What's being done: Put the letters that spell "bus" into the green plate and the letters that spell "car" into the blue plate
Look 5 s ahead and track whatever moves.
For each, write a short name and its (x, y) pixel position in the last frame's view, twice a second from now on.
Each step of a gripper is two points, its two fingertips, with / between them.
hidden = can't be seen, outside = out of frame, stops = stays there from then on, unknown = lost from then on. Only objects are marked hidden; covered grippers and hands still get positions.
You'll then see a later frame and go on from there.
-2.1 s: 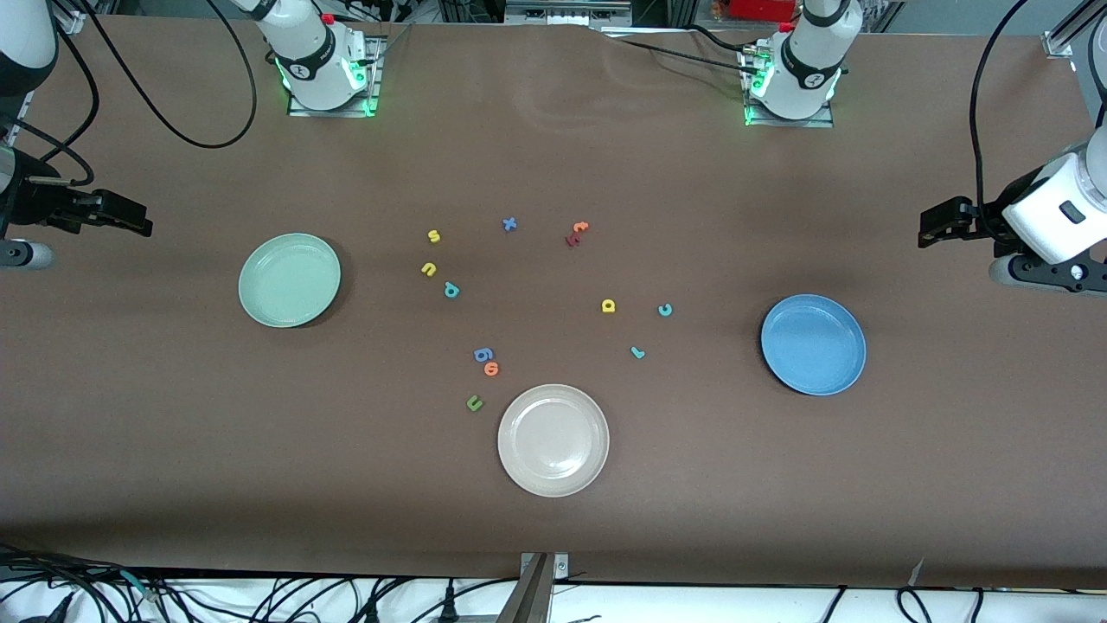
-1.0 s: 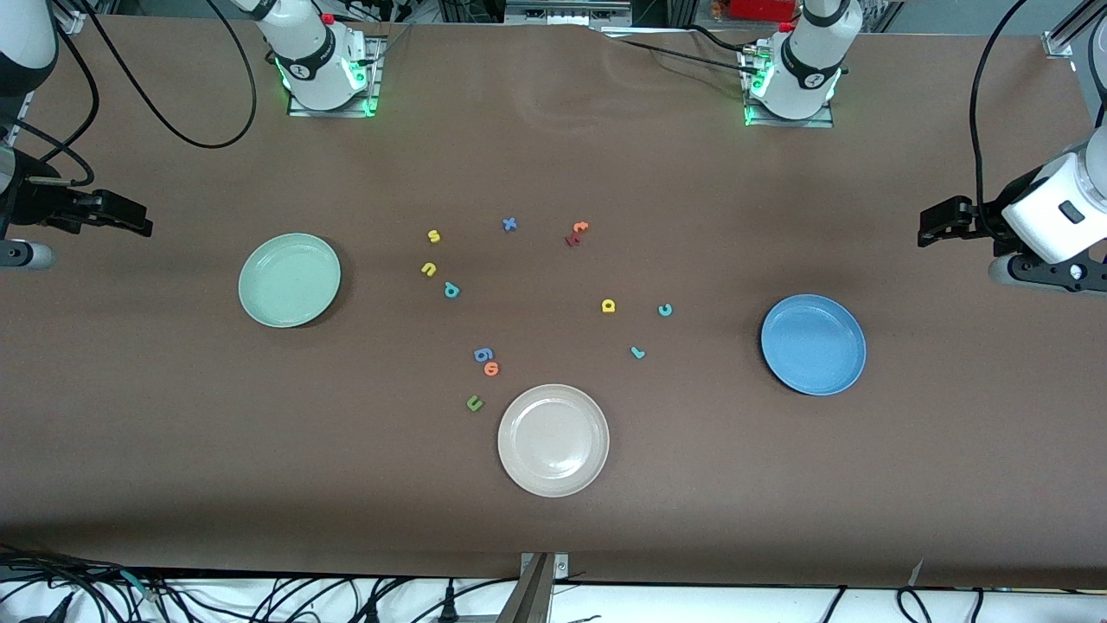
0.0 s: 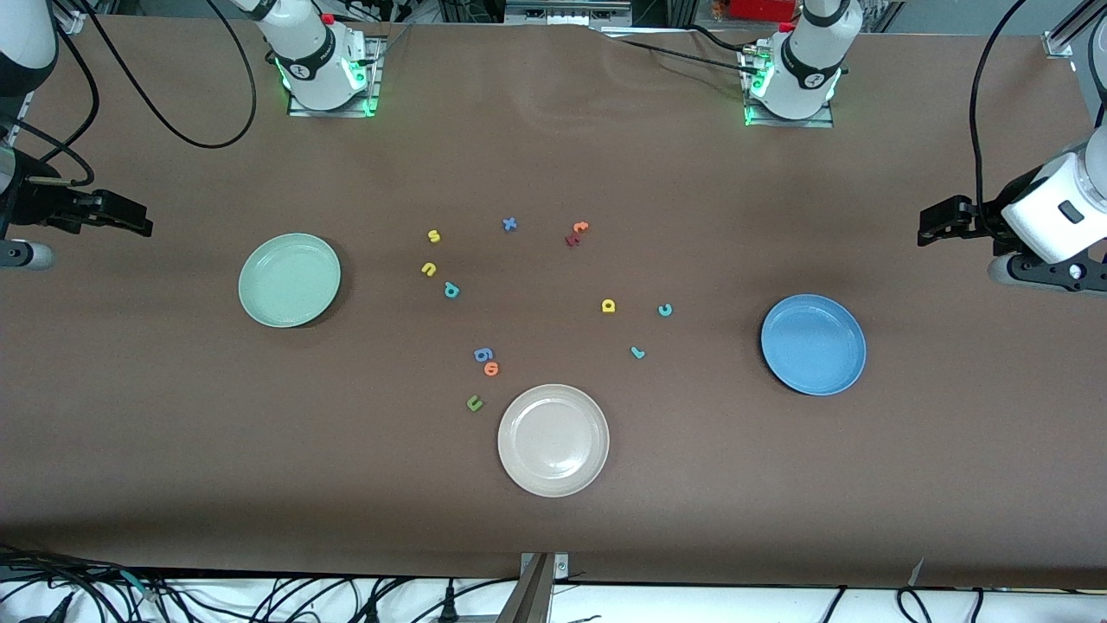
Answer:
robot's left gripper: (922, 239)/(991, 248) (922, 239)/(991, 248) (922, 239)/(991, 248) (922, 239)/(991, 248) (922, 239)/(991, 248) (922, 239)/(991, 248) (921, 238)/(991, 247) (921, 238)/(991, 247) (916, 238)/(985, 247) (883, 258)/(946, 268) (788, 300)/(842, 306)
robot's right gripper: (83, 228)/(148, 231) (84, 228)/(149, 231) (84, 228)/(149, 231) (84, 228)/(149, 231) (84, 228)/(149, 231) (84, 228)/(149, 231) (84, 228)/(149, 231) (84, 228)/(149, 231) (85, 228)/(149, 231) (138, 232)/(199, 239) (237, 250)/(291, 262)

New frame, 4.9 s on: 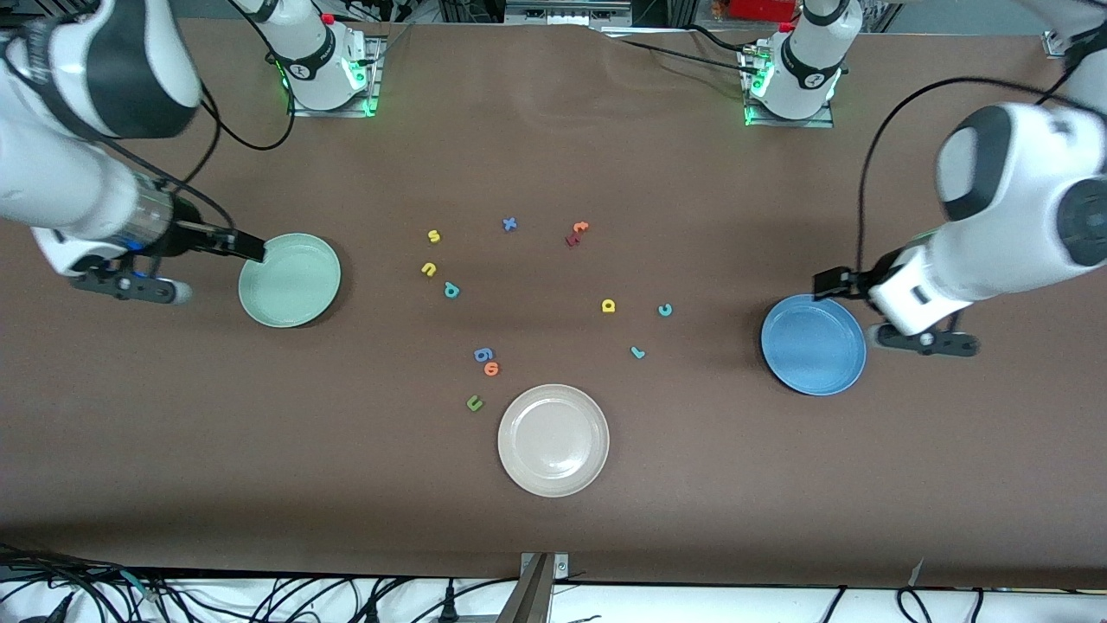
robot's left gripper: (815, 295)/(871, 302) (741, 301)/(792, 303) (689, 296)/(737, 292) (658, 299)/(703, 295) (647, 306)/(690, 301) (644, 307)/(683, 303) (646, 308)/(680, 305) (653, 310)/(674, 307) stops
robot's right gripper: (204, 246)/(260, 256) (316, 258)/(363, 273) (362, 259)/(402, 279) (397, 263)/(430, 288) (402, 264)/(431, 289) (415, 258)/(443, 282) (419, 262)/(441, 281) (426, 268)/(434, 276) (409, 263)/(419, 271) (302, 266)/(315, 271) (260, 278)/(273, 281)

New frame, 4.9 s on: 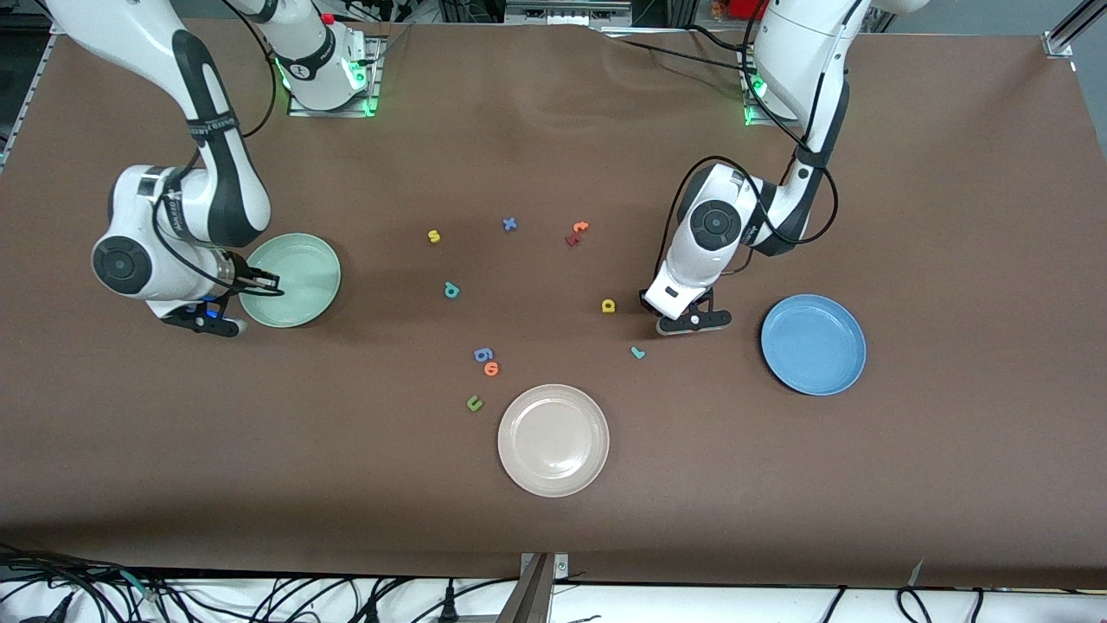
robot's left gripper: (658, 311)/(671, 309) (683, 321)/(696, 320) (756, 332)/(770, 333) (791, 342)/(808, 344) (771, 344)/(814, 350) (707, 335)/(754, 331) (659, 342)/(703, 331) (641, 347)/(684, 334) (631, 354)/(673, 340) (617, 358)/(659, 344) (620, 359)/(656, 347)
robot's right gripper: (258, 276)/(271, 279) (260, 284)/(273, 286) (241, 282)/(280, 288) (266, 276)/(311, 290) (363, 280)/(403, 302) (426, 286)/(464, 303) (436, 287)/(472, 303) (440, 290)/(469, 303) (447, 293)/(464, 301) (449, 294)/(461, 299) (423, 289)/(434, 294)

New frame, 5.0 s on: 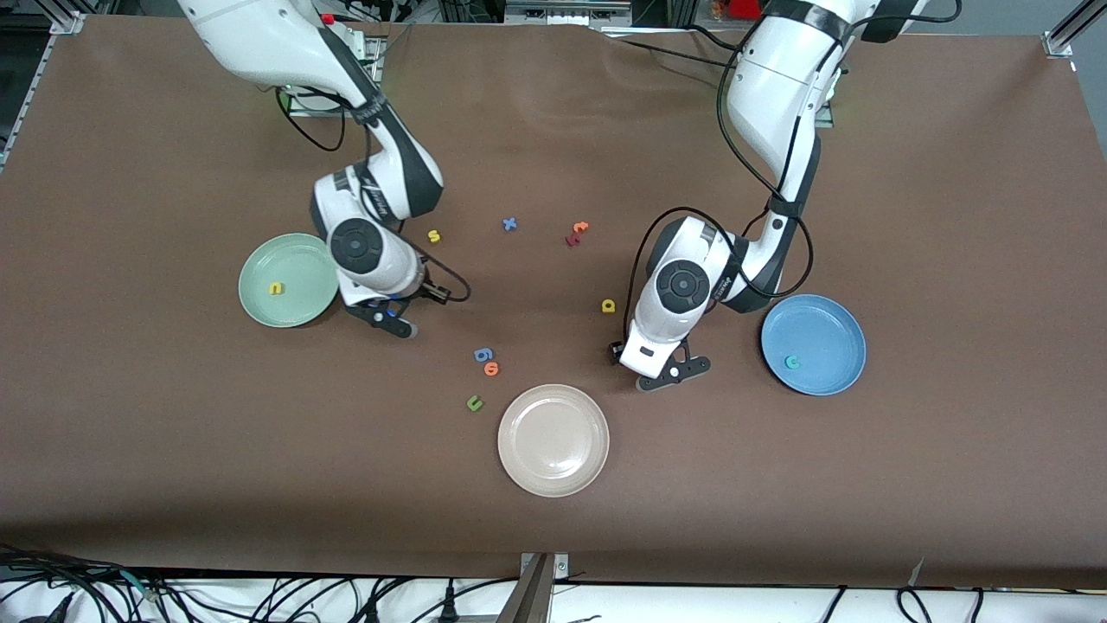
robot's left gripper: (621, 359)/(656, 347) (622, 357)/(651, 348) (624, 355)/(646, 348) (627, 354)/(641, 349) (630, 353)/(638, 350) (634, 351)/(642, 349) (689, 351)/(699, 350) (746, 344)/(757, 344) (790, 340)/(802, 341) (805, 333)/(817, 335) (770, 330)/(810, 336)
robot's right gripper: (420, 288)/(431, 294) (327, 287)/(340, 291) (278, 287)/(291, 289) (288, 291)/(299, 293) (274, 290)/(308, 294) (267, 269)/(310, 280) (347, 239)/(389, 262) (404, 228)/(435, 258) (417, 225)/(442, 256) (430, 228)/(453, 258) (433, 232)/(452, 257)

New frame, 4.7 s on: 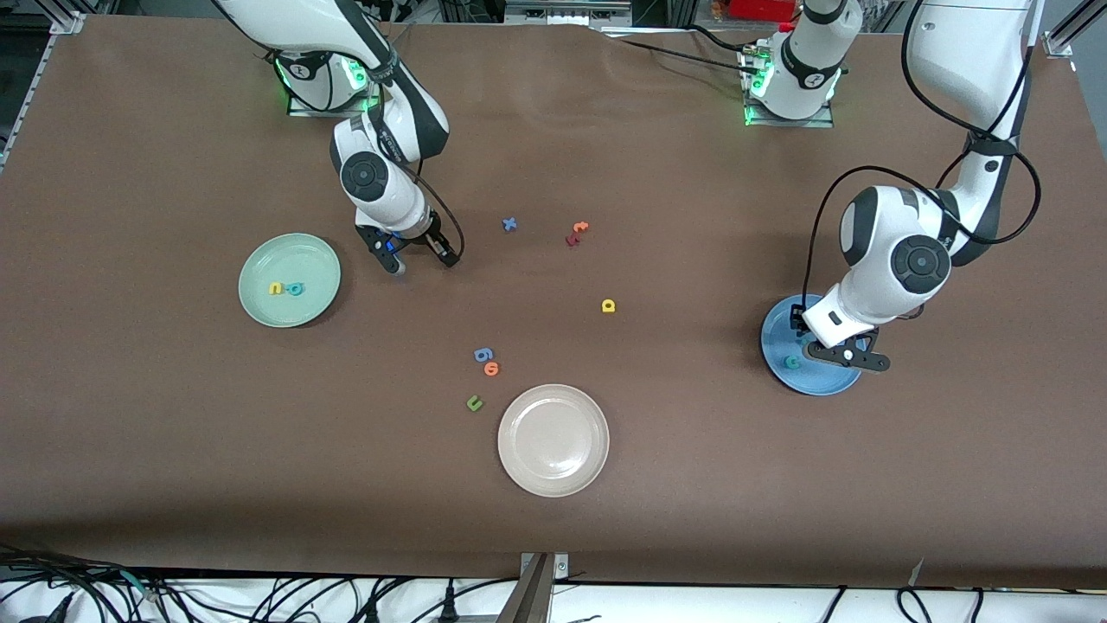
robot's left gripper: (799, 332)/(822, 336) (711, 317)/(758, 319) (650, 311)/(696, 307) (608, 313)/(651, 305) (597, 310)/(639, 301) (596, 306)/(630, 299) (602, 309)/(619, 305) (602, 309)/(614, 306) (620, 321)/(633, 318) (710, 333)/(725, 334) (782, 345)/(796, 348)
robot's right gripper: (431, 231)/(452, 257) (431, 232)/(451, 256) (421, 230)/(440, 254) (421, 231)/(439, 254) (425, 229)/(443, 253) (430, 232)/(445, 249) (434, 237)/(441, 245) (429, 237)/(436, 245) (362, 243)/(371, 251) (305, 260)/(316, 267) (303, 265)/(318, 273)

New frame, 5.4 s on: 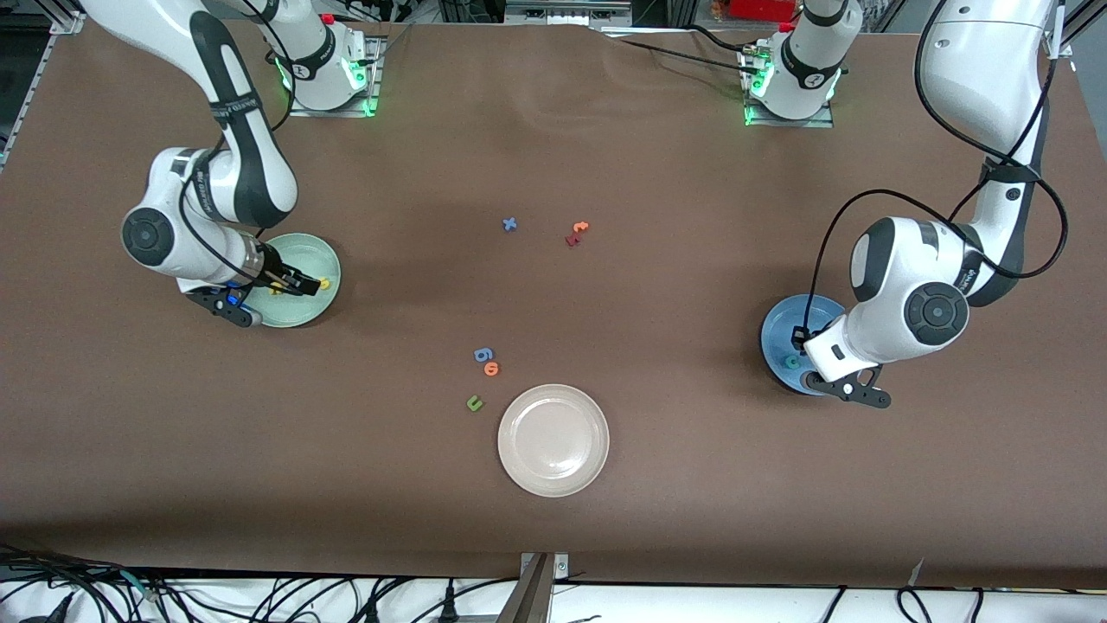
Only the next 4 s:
robot's left gripper: (804, 350)/(818, 354) (802, 358)/(824, 365) (802, 361)/(852, 375) (856, 324)/(917, 333) (886, 278)/(952, 286) (908, 269)/(975, 277) (904, 246)/(970, 255) (902, 240)/(968, 246) (902, 233)/(967, 238)
robot's right gripper: (280, 266)/(315, 285) (216, 240)/(259, 263) (122, 223)/(177, 238) (114, 221)/(173, 235) (112, 228)/(173, 240) (92, 236)/(154, 247) stops

